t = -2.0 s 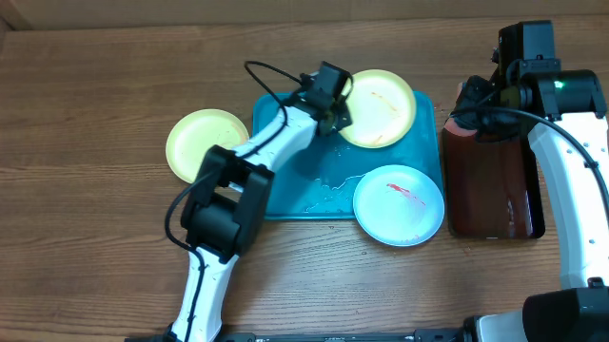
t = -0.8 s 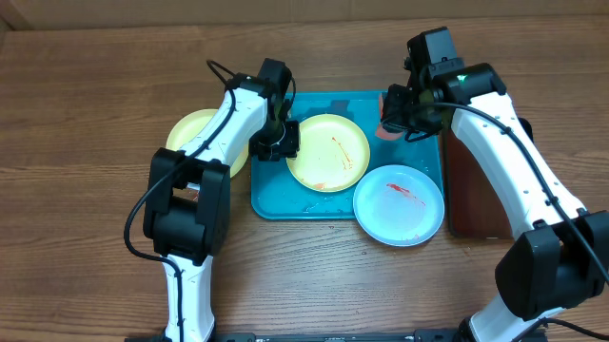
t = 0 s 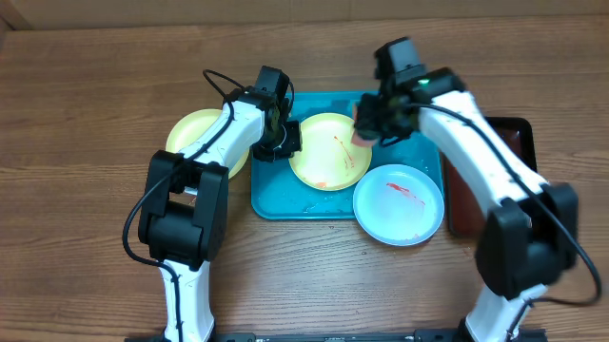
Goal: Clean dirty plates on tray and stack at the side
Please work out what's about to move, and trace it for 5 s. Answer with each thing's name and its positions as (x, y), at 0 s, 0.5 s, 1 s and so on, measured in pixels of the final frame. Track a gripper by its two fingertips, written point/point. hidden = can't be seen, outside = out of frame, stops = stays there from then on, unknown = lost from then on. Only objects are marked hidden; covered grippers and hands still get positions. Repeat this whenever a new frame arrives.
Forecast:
yellow plate: (330, 151) (326, 150) (315, 147) (316, 139) (318, 139) (317, 148) stops
pink sponge: (364, 127) (350, 156) (327, 157) (326, 140) (332, 136) (324, 153) (324, 149) (325, 146) (328, 147) (329, 147) (328, 154)
robot's left gripper: (291, 154)/(291, 154) (287, 152)/(287, 152) (278, 149)/(278, 149) stops
robot's right gripper: (364, 131)/(364, 131) (350, 154)/(350, 154) (325, 153)/(325, 153) (332, 136)/(332, 136) (339, 131)/(339, 131) (325, 151)/(325, 151) (349, 145)/(349, 145) (320, 145)/(320, 145) (326, 161)/(326, 161) (340, 129)/(340, 129) (325, 161)/(325, 161)

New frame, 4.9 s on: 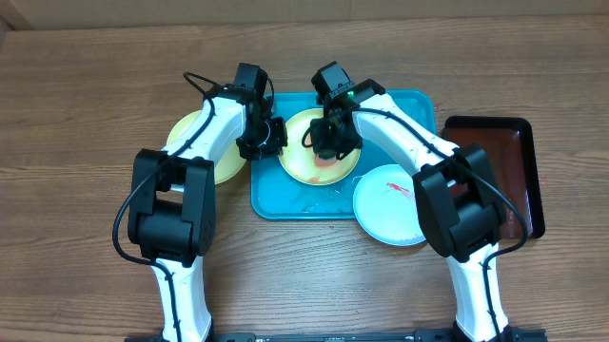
yellow plate: (319, 146) (319, 144) (319, 146) (319, 147) (319, 148) (320, 151) (321, 147) (321, 148) (321, 146) (309, 135) (293, 130)
pink sponge: (325, 153) (340, 156) (316, 165) (329, 158) (327, 146) (327, 153) (335, 144) (321, 165) (367, 112) (428, 94) (451, 94)
robot's left gripper: (281, 153)/(281, 153) (281, 153)/(281, 153) (281, 153)/(281, 153) (281, 153)/(281, 153) (281, 152)/(281, 152) (281, 153)/(281, 153) (283, 151)/(283, 151) (282, 151)/(282, 151) (282, 149)/(282, 149) (267, 136)/(267, 136) (249, 126)/(249, 126)
robot's right gripper: (325, 151)/(325, 151) (342, 149)/(342, 149) (314, 141)/(314, 141) (329, 162)/(329, 162) (331, 129)/(331, 129) (324, 162)/(324, 162) (341, 136)/(341, 136) (315, 169)/(316, 169) (364, 109)/(364, 109) (439, 99)/(439, 99) (456, 100)/(456, 100)

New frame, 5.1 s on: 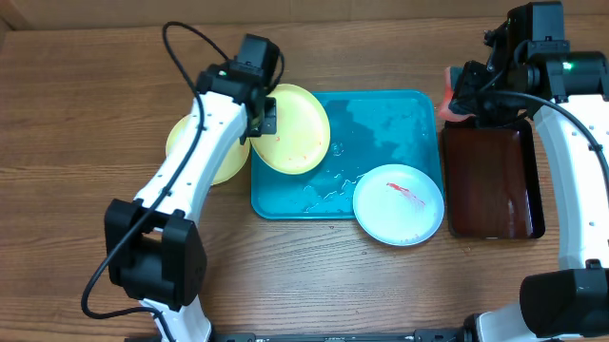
yellow plate: (289, 129) (267, 114) (268, 94) (280, 83) (287, 93) (235, 109) (210, 145) stops
robot's left gripper: (248, 125)/(248, 125) (238, 103)/(238, 103) (246, 91)/(246, 91) (255, 87)/(255, 87) (262, 92)/(262, 92) (188, 121)/(188, 121) (174, 169)/(174, 169) (167, 173)/(179, 164) (196, 135)/(216, 126) (324, 173)/(347, 171) (346, 186)/(362, 184)

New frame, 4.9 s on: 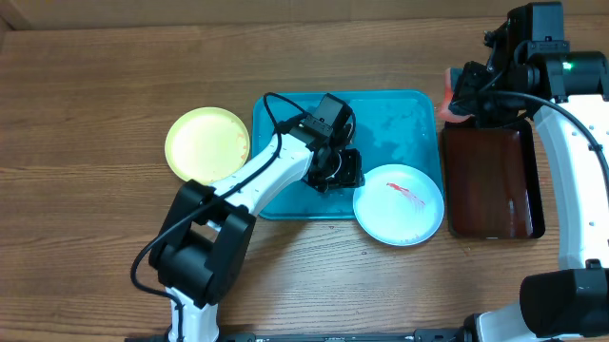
light blue plate: (399, 205) (399, 205) (398, 205) (393, 185) (377, 167) (355, 156) (350, 154) stops
robot's left gripper: (345, 185)/(362, 182) (352, 187)/(363, 186) (354, 186)/(359, 186) (356, 186)/(356, 186) (328, 129)/(328, 129) (307, 140)/(319, 142) (322, 176)/(337, 173) (331, 180)/(337, 177) (324, 184)/(326, 184) (319, 187)/(334, 180) (326, 192)/(341, 185)

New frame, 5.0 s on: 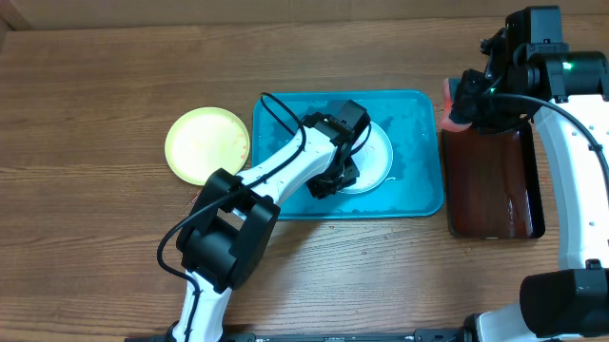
light blue plate: (350, 154) (376, 168) (364, 167) (352, 167) (345, 166) (343, 166) (343, 169) (346, 168) (341, 163) (340, 164) (347, 163)
pink sponge: (454, 105) (454, 105) (422, 116) (390, 126) (370, 145) (362, 165) (352, 173) (358, 172) (361, 165) (350, 170) (358, 168)
robot's left gripper: (326, 192)/(341, 185) (335, 181)/(335, 181) (316, 151)/(316, 151) (308, 159)/(308, 159) (305, 159)/(305, 159) (303, 160)/(304, 160) (301, 160)/(301, 160) (306, 162)/(306, 162) (302, 157)/(303, 157) stops
robot's right gripper: (457, 110)/(457, 110) (457, 111)/(457, 111) (449, 110)/(450, 110) (398, 114)/(398, 114) (371, 150)/(371, 150) (363, 167)/(363, 167) (335, 179)/(335, 179) (375, 179)/(375, 179) (359, 161)/(359, 161) (354, 179)/(354, 179) (344, 158)/(344, 158)

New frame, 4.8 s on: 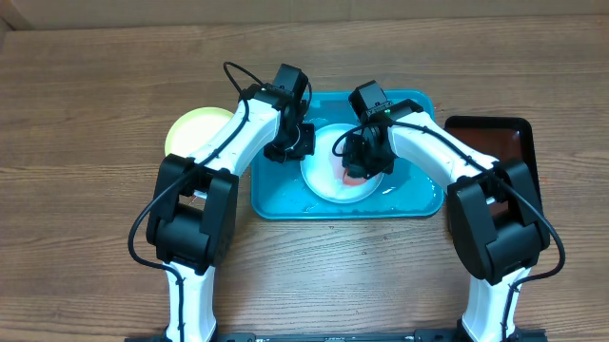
light blue plate: (343, 163) (354, 161) (365, 159) (367, 159) (362, 159) (355, 161) (357, 161) (359, 159) (360, 153) (354, 143) (355, 145)
pink sponge: (355, 170) (361, 165) (368, 161) (367, 157) (366, 158) (365, 158) (365, 158) (361, 166) (356, 175) (362, 157) (363, 132)
robot's left gripper: (302, 157)/(303, 157) (306, 158)/(306, 158) (309, 157)/(309, 157) (318, 154)/(335, 152) (322, 162)/(338, 159) (309, 149)/(329, 145) (310, 166)/(329, 163) (323, 162)/(323, 162) (320, 155)/(320, 154) (314, 154)/(315, 154) (315, 157)/(315, 156)
robot's right gripper: (355, 167)/(355, 167) (346, 173)/(346, 173) (369, 164)/(369, 164) (367, 155)/(367, 155) (366, 156)/(366, 156) (366, 155)/(366, 155) (366, 155)/(366, 155) (365, 158)/(365, 158) (363, 176)/(363, 176) (370, 154)/(370, 154) (354, 129)/(354, 129)

